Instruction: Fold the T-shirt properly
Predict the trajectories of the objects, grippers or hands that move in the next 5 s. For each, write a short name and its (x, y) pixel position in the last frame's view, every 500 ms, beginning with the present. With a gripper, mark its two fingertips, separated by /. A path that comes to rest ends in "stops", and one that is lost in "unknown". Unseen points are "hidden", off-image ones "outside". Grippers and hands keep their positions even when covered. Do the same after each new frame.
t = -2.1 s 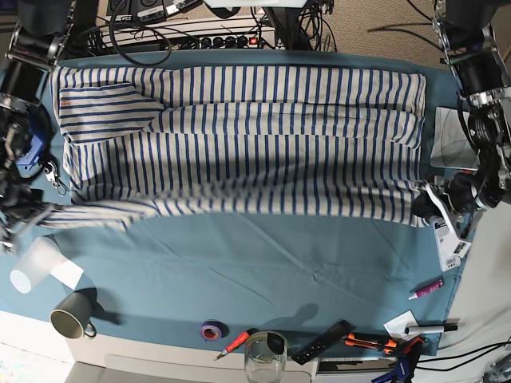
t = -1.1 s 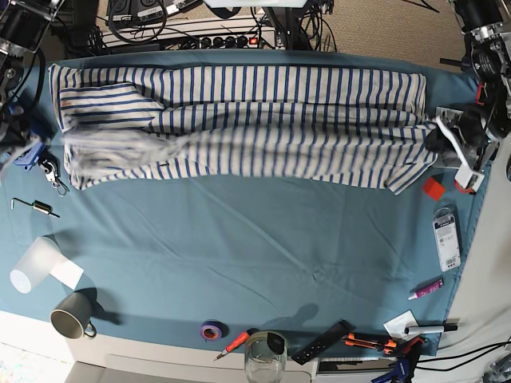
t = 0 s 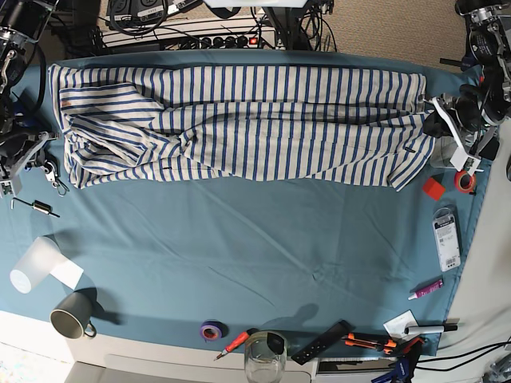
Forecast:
blue and white striped T-shirt: (244, 125) (244, 125) (244, 125) (244, 125) (243, 125) (242, 123) (241, 119) (239, 115) stops
robot's left gripper: (426, 135)/(425, 135) (425, 135)/(425, 135) (425, 135)/(425, 135) (425, 136)/(425, 135) (425, 137)/(425, 136) (425, 137)/(425, 137) (425, 137)/(425, 137) (423, 116)/(422, 116) (409, 105)/(408, 104) (449, 112)/(430, 107) (444, 128)/(425, 122)
robot's right gripper: (44, 153)/(37, 153) (72, 153)/(60, 157) (90, 150)/(78, 155) (83, 145)/(82, 146) (81, 154)/(80, 154) (51, 138)/(50, 138) (43, 133)/(43, 133) (44, 113)/(44, 113) (49, 99)/(48, 99) (68, 101)/(63, 102) (64, 111)/(58, 114)

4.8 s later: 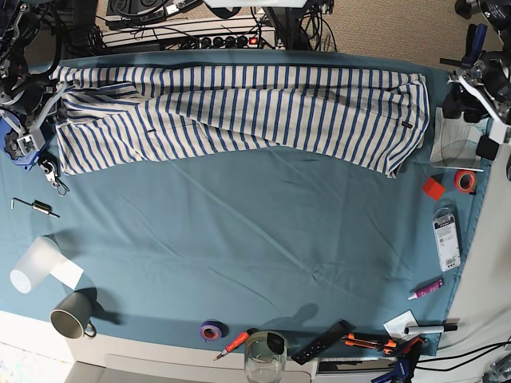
blue and white striped T-shirt: (238, 113) (238, 113) (238, 113) (237, 113) (232, 111) (230, 110) (230, 111) (232, 112) (229, 111) (223, 111) (203, 114)
robot's left gripper: (463, 123)/(444, 119) (417, 124)/(398, 116) (407, 129)/(389, 125) (398, 121)/(396, 121) (388, 132)/(386, 131) (394, 114)/(392, 112) (417, 112)/(396, 105) (410, 102)/(391, 99) (395, 95)/(392, 94) (387, 119)/(384, 118) (316, 120)/(313, 118)
robot's right gripper: (65, 109)/(59, 111) (64, 115)/(50, 119) (63, 116)/(49, 120) (63, 116)/(49, 120) (63, 116)/(49, 121) (63, 118)/(49, 122) (63, 118)/(49, 122) (63, 118)/(49, 122) (63, 119)/(49, 123) (63, 120)/(49, 124) (69, 128)/(55, 131)

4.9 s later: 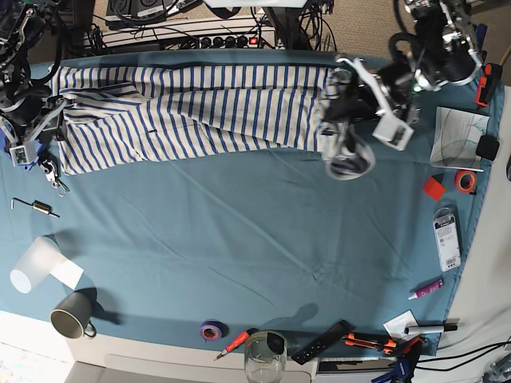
blue and white striped T-shirt: (207, 114) (179, 114) (166, 113) stops
robot's left gripper: (330, 123)/(327, 121) (222, 108)/(219, 106) (179, 111)/(177, 108) (172, 117)/(170, 114) (164, 119)/(152, 102) (194, 111)/(193, 111) (225, 106)/(225, 106) stops
robot's right gripper: (67, 128)/(53, 131) (64, 125)/(50, 127) (61, 121)/(47, 123) (61, 122)/(47, 123) (61, 122)/(47, 123) (61, 123)/(47, 124) (62, 126)/(48, 127) (52, 116)/(32, 118) (68, 119)/(52, 117) (82, 110)/(68, 107) (84, 116)/(81, 116)

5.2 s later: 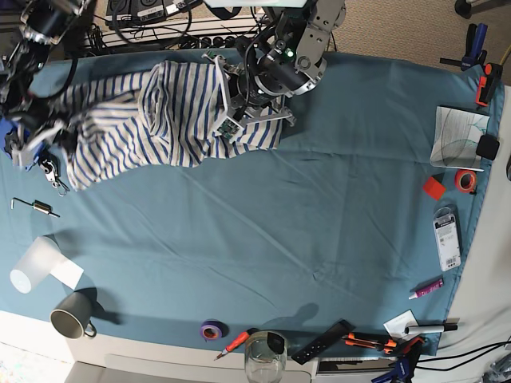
blue and white striped T-shirt: (164, 117) (148, 138) (143, 143) (148, 143) (160, 140) (168, 132) (175, 122) (177, 116) (174, 115) stops
robot's left gripper: (217, 104)/(217, 104) (205, 108)/(204, 108) (220, 109)/(219, 108) (240, 99)/(239, 98) (272, 105)/(271, 104) (297, 105)/(296, 104) (342, 121)/(341, 121) (345, 125)/(344, 125) (349, 126)/(348, 126) (286, 136)/(285, 135) (217, 130)/(216, 129)
robot's right gripper: (79, 143)/(76, 142) (51, 191)/(47, 190) (74, 211)/(72, 211) (74, 183)/(72, 183) (146, 164)/(143, 167) (165, 120)/(164, 124) (187, 80)/(186, 84) (192, 71)/(189, 80) (194, 117)/(192, 127) (113, 201)/(108, 207) (89, 189)/(89, 189)

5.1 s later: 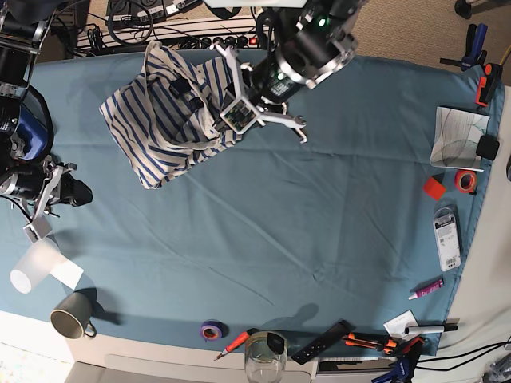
robot's left gripper: (213, 128)/(213, 127) (191, 111)/(190, 110) (198, 116)/(198, 115) (207, 125)/(206, 125) (251, 162)/(250, 161) (317, 167)/(316, 166) (395, 145)/(395, 144) (415, 106)/(414, 106) (412, 69)/(411, 69) (404, 29)/(403, 29) (395, 3)/(394, 3)
robot's right gripper: (90, 190)/(89, 190) (107, 178)/(107, 178) (166, 144)/(165, 144) (176, 139)/(176, 139) (140, 174)/(140, 174) (128, 160)/(127, 160) (130, 149)/(130, 150) (161, 93)/(160, 93) (161, 34)/(161, 34) outside outside

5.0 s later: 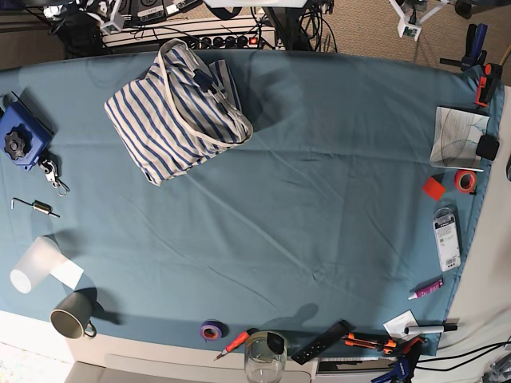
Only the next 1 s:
robot's left gripper: (395, 3)/(394, 3) outside outside

